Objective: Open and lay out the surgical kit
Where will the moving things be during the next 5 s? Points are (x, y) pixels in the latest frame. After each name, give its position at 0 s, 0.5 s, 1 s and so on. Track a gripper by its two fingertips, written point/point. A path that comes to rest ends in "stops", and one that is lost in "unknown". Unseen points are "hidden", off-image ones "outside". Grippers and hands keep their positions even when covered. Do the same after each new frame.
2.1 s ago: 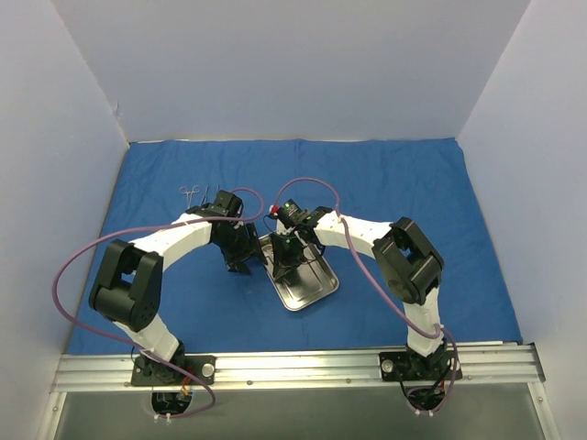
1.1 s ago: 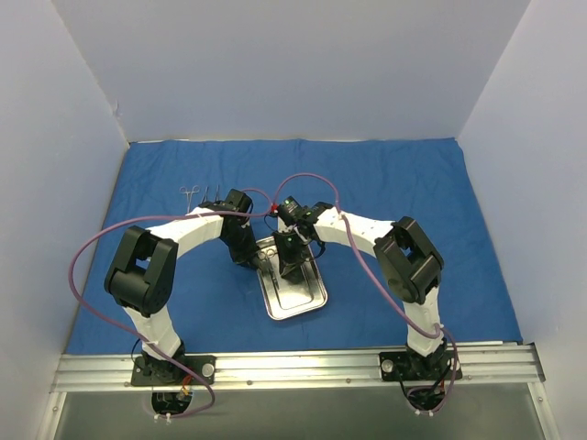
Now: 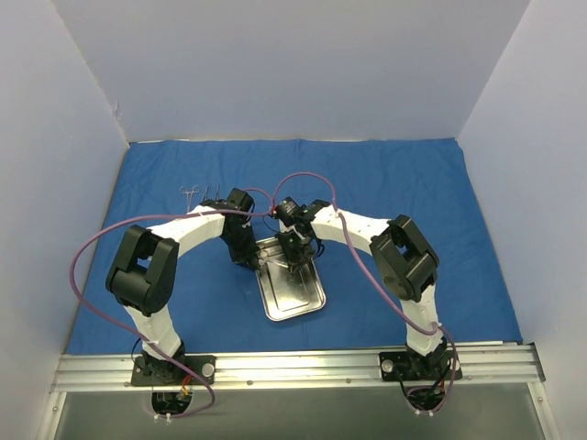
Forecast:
steel surgical scissors: (274, 262) (276, 261) (276, 260) (276, 261) (277, 261) (280, 265) (283, 272) (284, 274) (283, 273) (285, 269) (285, 269)
right gripper: (291, 270)/(295, 271) (295, 263)/(300, 262) (295, 260)/(300, 258) (293, 265)/(298, 263) (294, 265)/(300, 263) (293, 272)/(299, 270) (291, 281)/(296, 279) (288, 281)/(292, 280) (281, 289)/(286, 289) (304, 278)/(310, 275) (301, 267)/(307, 265)

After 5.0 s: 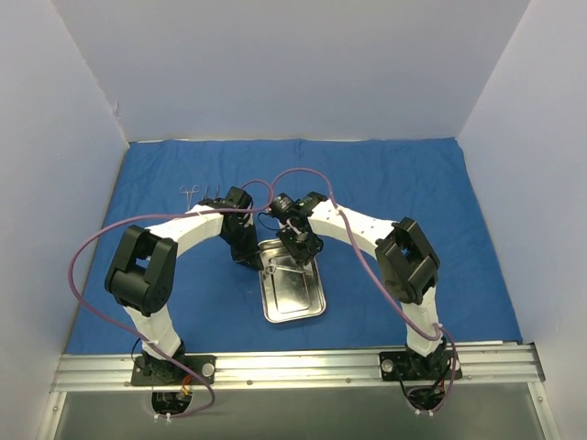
left gripper: (264, 269)/(260, 270) (264, 269)/(260, 271) (264, 270)/(260, 272) (264, 270)/(260, 272) (267, 270)/(258, 273) (266, 261)/(253, 266) (270, 273)/(260, 279) (280, 270)/(268, 281) (283, 273)/(274, 283) (285, 276)/(278, 285) (285, 276)/(282, 280)
right gripper: (301, 267)/(306, 264) (296, 275)/(302, 272) (296, 279)/(302, 278) (298, 282)/(303, 281) (297, 289)/(302, 288) (291, 288)/(295, 288) (289, 284)/(293, 285) (287, 283)/(292, 284) (287, 285)/(291, 286) (285, 286)/(289, 287) (285, 280)/(289, 282)

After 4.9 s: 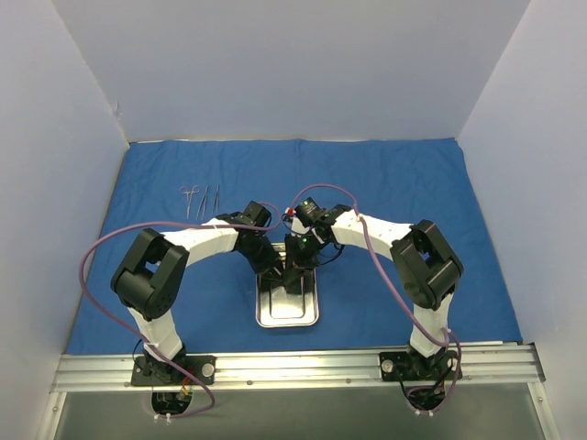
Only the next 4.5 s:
steel surgical scissors: (280, 273) (283, 263) (252, 242) (192, 206) (175, 196) (169, 195) (168, 197) stops
left gripper: (284, 278)/(281, 281) (291, 267)/(287, 270) (258, 247)/(255, 249) (198, 213)/(195, 215) (180, 202)/(176, 204) (173, 200)/(169, 202) (172, 203)/(168, 205) (172, 205)/(167, 207) (165, 198)/(156, 201) (158, 191)/(145, 194)
right gripper: (283, 284)/(287, 286) (293, 258)/(298, 260) (321, 232)/(328, 234) (323, 238)/(330, 240) (321, 246)/(329, 248) (321, 247)/(328, 249) (321, 247)/(328, 249) (321, 247)/(329, 249) (319, 246)/(334, 248) (317, 245)/(338, 246)

